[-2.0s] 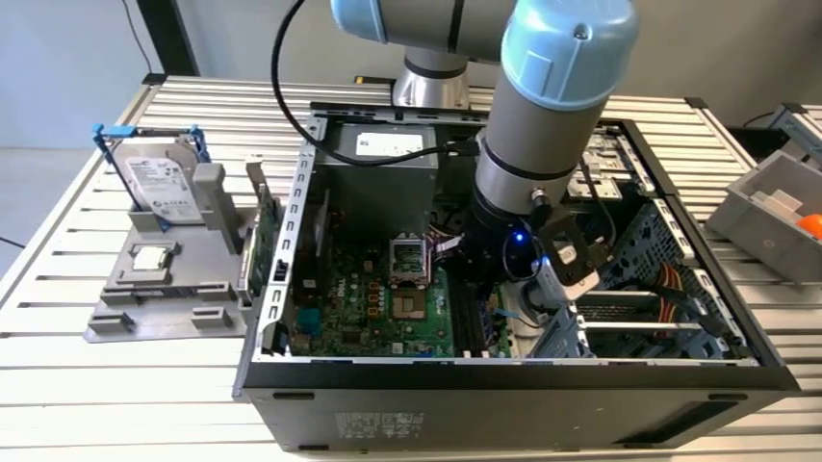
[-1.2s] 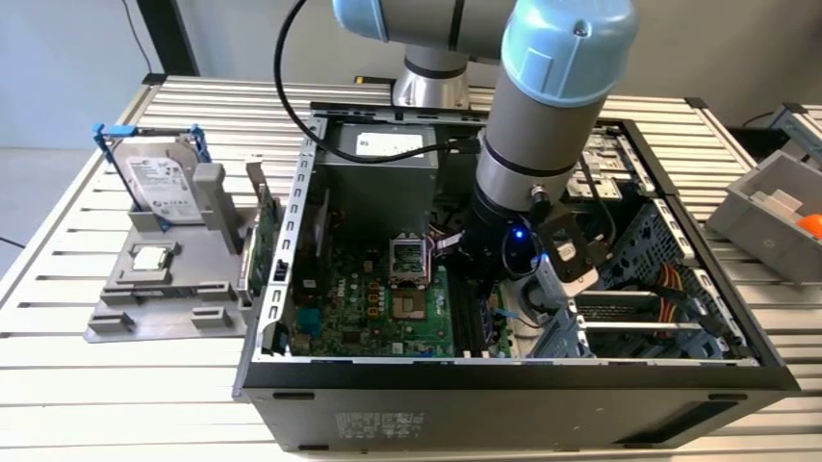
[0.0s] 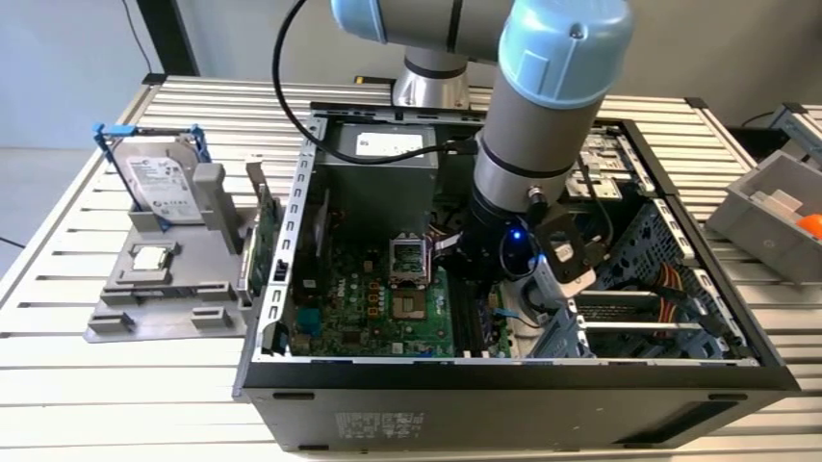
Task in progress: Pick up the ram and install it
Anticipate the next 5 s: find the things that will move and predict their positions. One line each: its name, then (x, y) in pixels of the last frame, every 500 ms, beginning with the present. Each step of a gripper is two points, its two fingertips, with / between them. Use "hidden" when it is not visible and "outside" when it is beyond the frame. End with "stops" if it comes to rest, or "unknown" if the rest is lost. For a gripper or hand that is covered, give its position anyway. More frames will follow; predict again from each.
gripper: (479, 293)/(479, 293) (478, 293)/(478, 293) (478, 293)/(478, 293) (478, 293)/(478, 293) (478, 293)/(478, 293) (477, 294)/(477, 294) (476, 296)/(476, 296) (513, 290)/(443, 290) (515, 286)/(444, 286) (520, 276)/(447, 276) (482, 279)/(482, 279)

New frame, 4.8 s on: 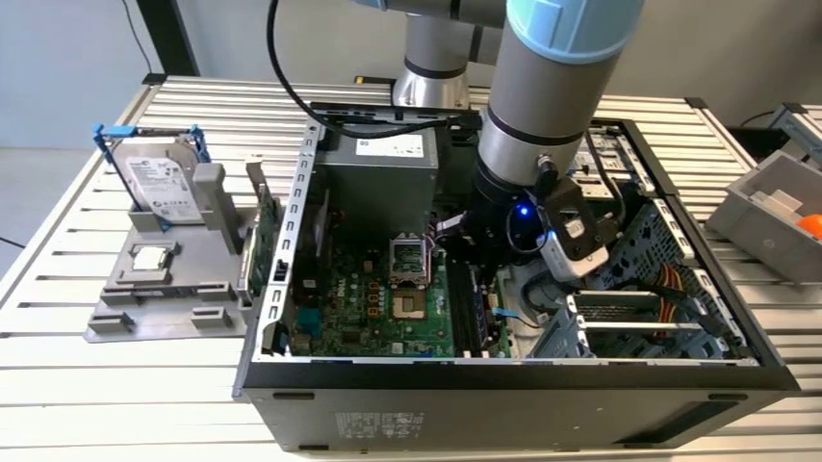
gripper: (521, 273)/(447, 273) (482, 279)/(482, 279) stops

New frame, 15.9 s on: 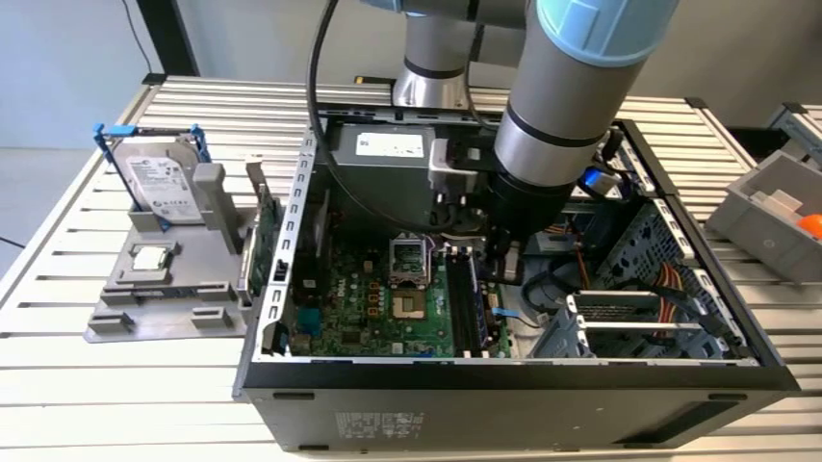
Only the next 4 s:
gripper: (486, 277)/(486, 277) (486, 277)/(486, 277) (485, 280)/(485, 280) (483, 284)/(483, 284) (480, 288)/(480, 288) (478, 292)/(478, 292) (480, 285)/(480, 285) (484, 274)/(484, 274) (488, 263)/(488, 263)

